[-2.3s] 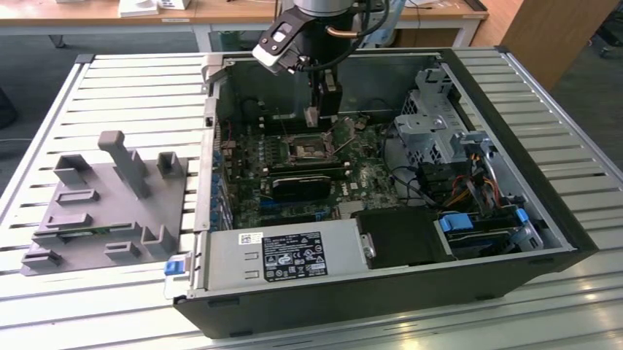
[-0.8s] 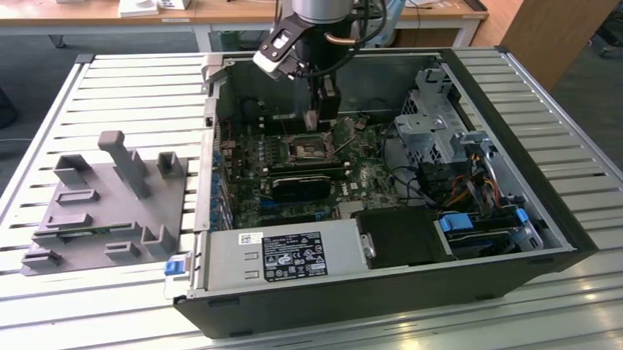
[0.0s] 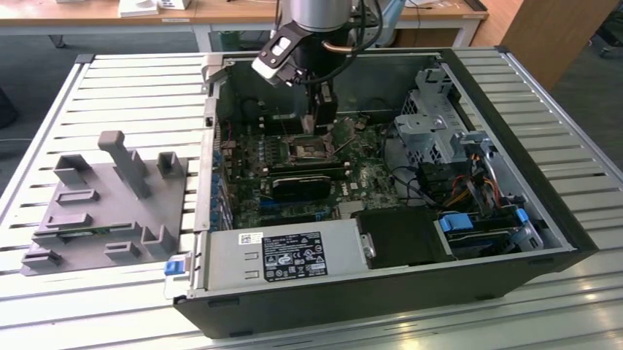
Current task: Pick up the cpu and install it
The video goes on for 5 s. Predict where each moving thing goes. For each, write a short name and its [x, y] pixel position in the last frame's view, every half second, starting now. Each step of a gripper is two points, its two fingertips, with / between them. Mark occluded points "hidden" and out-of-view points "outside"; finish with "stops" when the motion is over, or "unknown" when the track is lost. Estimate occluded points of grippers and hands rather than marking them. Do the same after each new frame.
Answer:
square silver CPU: [317, 124] [316, 126] [316, 128] [315, 130] [315, 132] [315, 135] [315, 138] [314, 140] stops
gripper: [321, 144]/[316, 126] [320, 146]/[315, 129] [319, 148]/[314, 130] [319, 149]/[314, 132] [318, 151]/[313, 134] [317, 154]/[313, 137] [317, 156]/[312, 140] [316, 159]/[312, 142] stops

